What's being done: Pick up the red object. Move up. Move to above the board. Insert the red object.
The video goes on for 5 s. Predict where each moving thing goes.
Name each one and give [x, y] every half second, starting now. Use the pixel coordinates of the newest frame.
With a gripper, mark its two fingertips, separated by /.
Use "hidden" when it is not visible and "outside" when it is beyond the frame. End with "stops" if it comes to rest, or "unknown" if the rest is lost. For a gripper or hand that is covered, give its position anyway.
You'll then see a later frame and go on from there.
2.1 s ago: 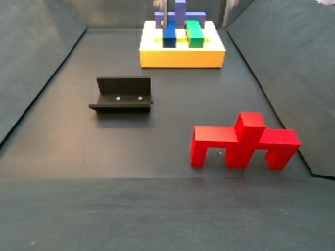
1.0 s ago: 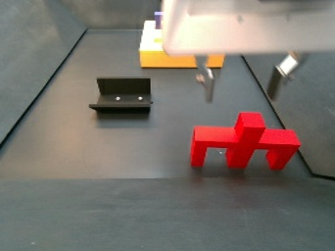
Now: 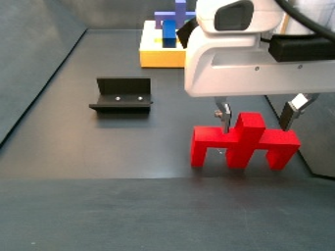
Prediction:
red three-legged block: [245, 141] [252, 140] [256, 138] [255, 135] [259, 136] [285, 79] [310, 22] hidden hidden hidden hidden
gripper: [225, 127]/[279, 125] [235, 129]/[269, 128] [244, 127]/[268, 126] [242, 124]/[266, 123] [245, 125]/[269, 124] [254, 100]/[281, 100] outside outside outside outside outside

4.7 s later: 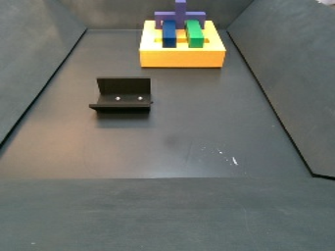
red three-legged block: hidden hidden [180, 0] [181, 6] [182, 11] [181, 11] [181, 11] [182, 12] [183, 14] [182, 22] [182, 23]
gripper: outside outside outside outside [174, 1]/[188, 0] [174, 0]/outside [173, 0]/outside outside [175, 2]/[189, 2] [175, 12]/[189, 12] [175, 12]/[189, 12]

